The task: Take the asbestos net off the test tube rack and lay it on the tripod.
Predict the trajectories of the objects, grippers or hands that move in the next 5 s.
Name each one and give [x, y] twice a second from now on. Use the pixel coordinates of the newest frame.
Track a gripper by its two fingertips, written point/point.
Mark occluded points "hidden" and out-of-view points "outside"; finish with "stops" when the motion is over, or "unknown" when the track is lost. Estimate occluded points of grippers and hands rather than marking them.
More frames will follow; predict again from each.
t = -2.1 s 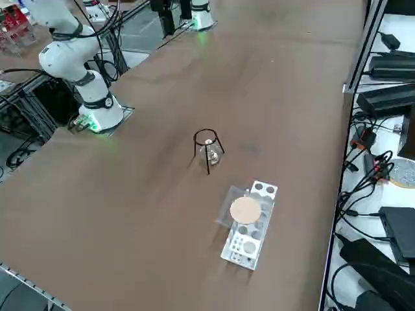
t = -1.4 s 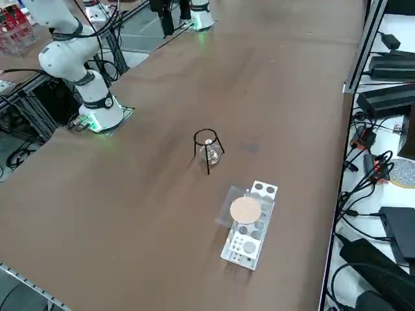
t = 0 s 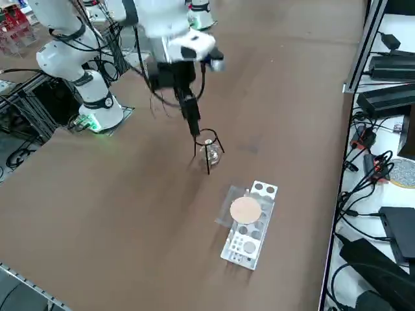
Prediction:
square wire gauze with beige centre (asbestos net): [245, 210] [245, 210] [245, 210] [245, 210] [245, 210] [245, 210] [245, 210] [246, 211] [247, 211] [237, 182] [227, 152]
gripper: [195, 134]/[187, 117] [216, 166]/[196, 155] [233, 184]/[211, 178] [238, 191]/[217, 187] [237, 195]/[216, 193] [239, 201]/[219, 199] [238, 203]/[224, 202] [234, 203]/[232, 203] [234, 197]/[234, 197] [226, 161]/[225, 161] [221, 132]/[221, 132]

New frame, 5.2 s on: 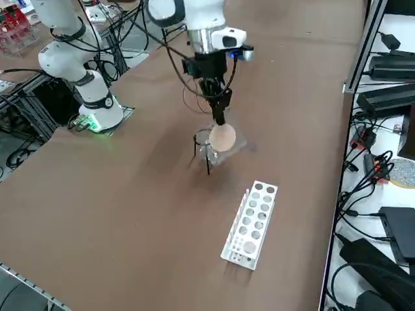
square wire gauze with beige centre (asbestos net): [222, 137] [220, 132] [217, 126] [213, 127] [210, 129] [209, 126] [209, 123] [208, 122] [207, 123] [204, 127] [203, 131]
gripper: [219, 122]/[218, 122] [217, 108]/[216, 108] [218, 105]/[218, 105] [214, 112]/[214, 112] [212, 114]/[212, 114] [211, 120]/[211, 120] [212, 120]/[211, 120] [214, 104]/[214, 104] [212, 110]/[212, 111] [208, 116]/[208, 116] [210, 119]/[210, 119]

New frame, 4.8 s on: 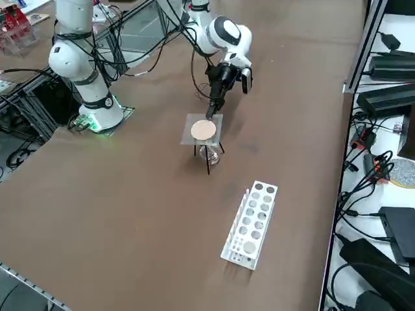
gripper: [209, 118]/[209, 118] [210, 120]/[210, 121] [209, 123]/[209, 123] [208, 124]/[209, 124] [208, 123]/[208, 124] [208, 122]/[209, 125] [207, 119]/[209, 126] [209, 111]/[210, 124] [213, 87]/[214, 96] [218, 60]/[220, 66] [217, 64]/[221, 62]

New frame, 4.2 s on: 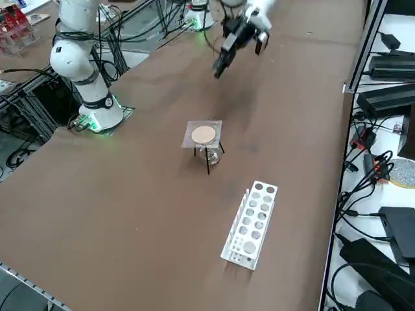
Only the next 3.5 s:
gripper: [214, 69]/[216, 77] [218, 60]/[221, 64] [213, 58]/[221, 52] [200, 54]/[212, 39] [201, 34]/[214, 18] [181, 22]/[196, 7] [167, 31]/[183, 17] [171, 28]/[185, 14]

